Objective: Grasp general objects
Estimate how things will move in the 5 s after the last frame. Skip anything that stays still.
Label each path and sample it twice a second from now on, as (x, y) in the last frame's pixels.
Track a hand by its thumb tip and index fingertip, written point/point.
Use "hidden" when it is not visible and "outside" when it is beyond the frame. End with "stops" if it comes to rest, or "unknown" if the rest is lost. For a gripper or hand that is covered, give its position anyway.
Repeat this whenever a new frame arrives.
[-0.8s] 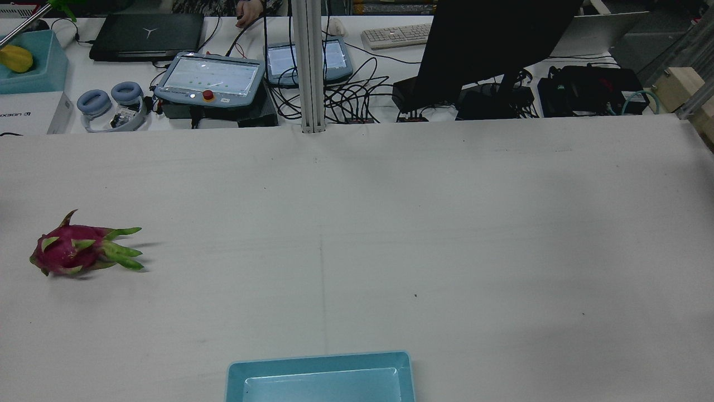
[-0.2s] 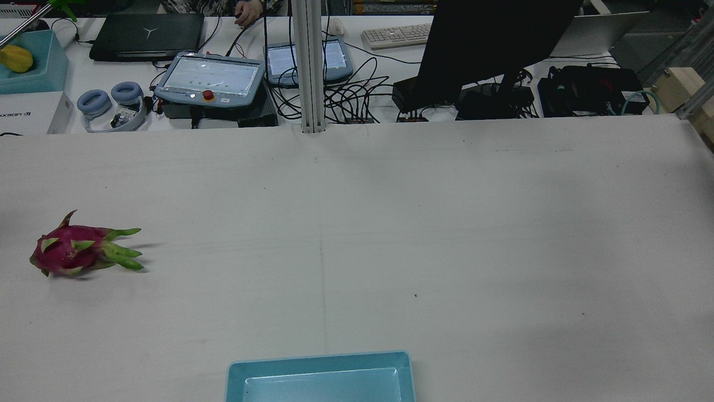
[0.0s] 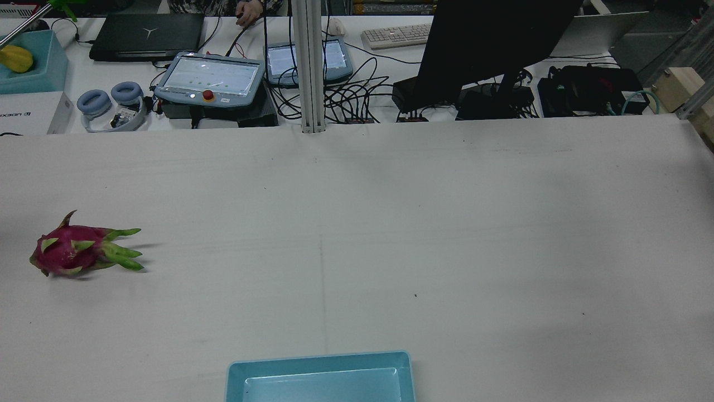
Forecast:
pink dragon fruit: (80, 248) (80, 248) (80, 248) (80, 248) (80, 248) (80, 248) (80, 248) (80, 248) (78, 251) (75, 257) (74, 261)
five-fingered robot hand: outside outside outside outside (0, 279)/(55, 213) (4, 283)/(100, 199) (22, 278)/(123, 199) (20, 288)/(119, 206) (29, 287)/(108, 226) (30, 288)/(101, 236) (31, 290)/(96, 244)

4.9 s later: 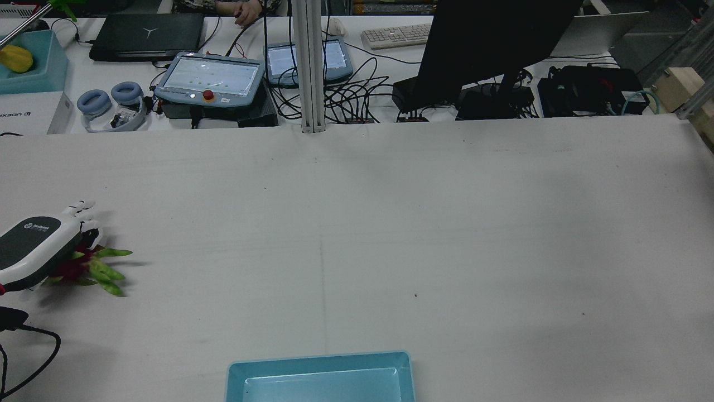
pink dragon fruit: (73, 261) (77, 260) (82, 258) (123, 272) (195, 312) (262, 368) hidden hidden hidden hidden hidden
five-fingered robot hand: (31, 289)/(96, 245) (29, 293)/(97, 244) (26, 298)/(98, 242) (62, 305)/(141, 253) (130, 338)/(205, 292) (202, 381)/(264, 358) (228, 391)/(287, 370) (215, 369)/(276, 334) (201, 347)/(266, 297) (146, 300)/(200, 248) (71, 241)/(106, 192)

